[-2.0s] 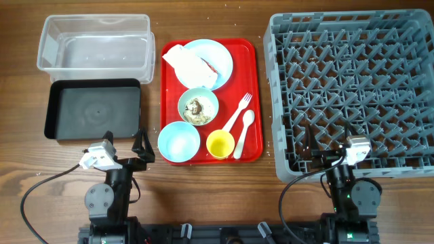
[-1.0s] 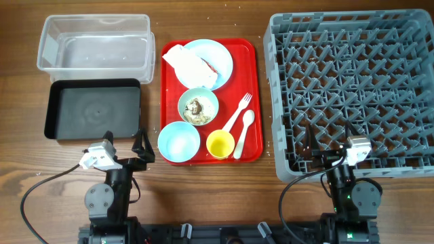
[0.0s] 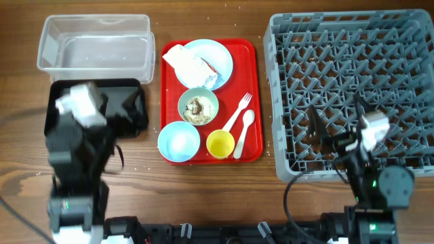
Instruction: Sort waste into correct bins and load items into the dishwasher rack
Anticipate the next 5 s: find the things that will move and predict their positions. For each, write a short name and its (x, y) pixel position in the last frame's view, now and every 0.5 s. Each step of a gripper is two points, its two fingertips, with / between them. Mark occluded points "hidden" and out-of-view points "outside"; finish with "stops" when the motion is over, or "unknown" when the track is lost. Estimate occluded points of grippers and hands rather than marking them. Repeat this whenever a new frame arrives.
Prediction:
white napkin: (191, 66) (193, 69) (197, 72) (195, 66) (136, 60) (121, 55) stops
red wrapper: (208, 66) (208, 66) (208, 66) hidden (134, 43) hidden (135, 43) stops
green bowl: (198, 106) (198, 106) (198, 106) (198, 106) (198, 106) (198, 106) (201, 106) (199, 104) (146, 99) (106, 89) (97, 79)
rice and food scraps: (198, 110) (198, 110) (198, 110) (198, 110) (198, 110) (198, 110) (201, 109) (199, 108) (140, 104) (102, 119) (105, 113)
robot's left gripper: (102, 93)/(138, 89) (161, 46)/(194, 43) (184, 65)/(213, 59) (197, 62)/(197, 62) (119, 30)/(132, 28) (146, 43)/(171, 39) (216, 98)/(231, 98) (218, 101)/(218, 101) (156, 81)/(156, 81) (102, 80)/(102, 80) (85, 68)/(85, 68)
robot's right gripper: (312, 106)/(354, 94) (297, 80)/(330, 75) (291, 90)/(320, 92) stops

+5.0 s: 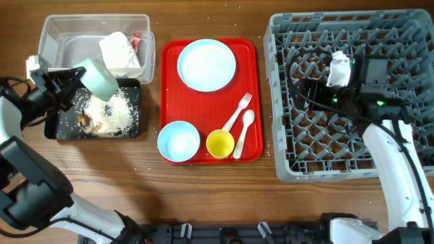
green bowl: (97, 79) (138, 86) (182, 101) (186, 102) (186, 102) (186, 102) (186, 102) (186, 102) (186, 102) (187, 102) (191, 103)
yellow cup: (220, 144) (220, 144) (221, 143) (223, 139) (228, 128) (228, 101) (233, 85) (257, 111) (281, 137) (300, 158) (300, 158)
robot's left gripper: (85, 68)/(85, 68) (130, 71)/(130, 71) (197, 100)/(206, 102) (206, 119)/(222, 126) (227, 119)/(227, 119) (233, 82)/(233, 82) (232, 84)/(234, 80) (190, 77)/(208, 75) (182, 76)/(203, 74) (123, 60)/(153, 51) (105, 71)/(134, 57)
robot's right gripper: (291, 89)/(320, 91) (291, 90)/(320, 92) (291, 90)/(320, 92) (291, 90)/(320, 93) (283, 87)/(309, 89) (237, 89)/(245, 71) (244, 80)/(249, 72) (304, 124)/(327, 131) (295, 147)/(323, 156) (220, 76)/(237, 78) (206, 108)/(207, 108)

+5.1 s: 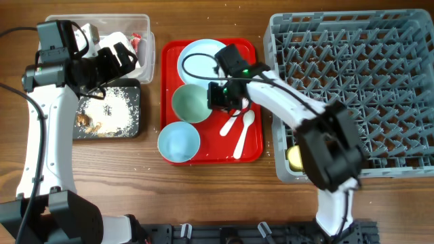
green bowl: (192, 103) hidden (317, 18) (305, 18) (295, 25) (290, 35) (287, 42) (287, 42) (287, 42) hidden (287, 42)
light blue bowl: (179, 142) (179, 142) (179, 142) (179, 142) (179, 142) (179, 142) (179, 142) (182, 138) (218, 115) (319, 60) (311, 68)
robot's right gripper: (212, 105)/(212, 105) (347, 28)/(348, 28) (321, 26)/(321, 26) (319, 21)/(320, 21) (292, 25)/(304, 20) (250, 39)/(276, 25) (185, 129)/(202, 128) (192, 138)/(200, 138) (258, 90)/(258, 90) (337, 47)/(338, 47) (313, 65)/(317, 61)

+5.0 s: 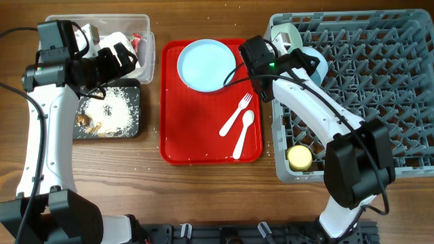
light blue bowl: (312, 66) (298, 86) (294, 91) stops
light blue plate: (206, 65) (206, 65) (206, 65) (206, 65) (193, 80) (277, 49) (327, 44) (336, 45) (342, 46) (333, 57) (333, 57)
robot's right gripper: (314, 64)/(317, 61) (280, 79)/(294, 62) (216, 63)/(249, 43) (211, 82)/(227, 90) (215, 95)/(215, 95) (311, 41)/(312, 41) (360, 42)/(360, 42) (355, 40)/(356, 40) (363, 33)/(363, 33) (305, 40)/(343, 33) (222, 81)/(246, 88)

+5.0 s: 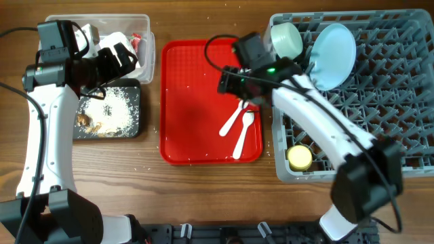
white plastic fork: (236, 114) (236, 114) (228, 112) (244, 111) (313, 114) (323, 121) stops
white plastic spoon: (243, 134) (243, 134) (243, 134) (243, 134) (243, 134) (243, 134) (243, 134) (243, 134) (236, 124) (277, 114) (318, 103)
robot's right gripper: (221, 84)/(245, 92) (229, 105)/(246, 116) (230, 110)/(231, 110) (213, 102)/(213, 102) (335, 98)/(336, 99) (288, 74)/(301, 79) (239, 108)/(253, 111) (242, 121)/(254, 123) (238, 111)/(241, 112) (237, 109)/(238, 109) (323, 79)/(324, 79)

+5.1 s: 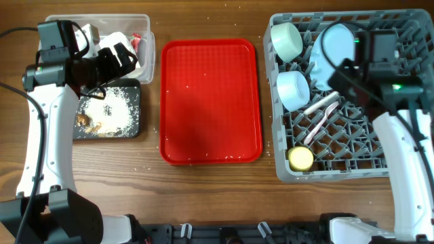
white plastic spoon: (326, 101) (337, 105) stops
robot's left gripper: (105, 72)/(134, 58) (105, 72)/(134, 58) (105, 72)/(134, 58) (105, 72)/(134, 58) (105, 72)/(134, 58) (105, 72)/(134, 58) (105, 72)/(134, 58) (95, 71)/(127, 59) (107, 121)/(140, 118) (107, 130)/(141, 128) (107, 130)/(141, 128)
robot's right gripper: (348, 80)/(348, 80) (340, 91)/(354, 100) (347, 82)/(391, 91) (350, 92)/(396, 100) (322, 120)/(361, 121) (317, 123)/(354, 124) stops

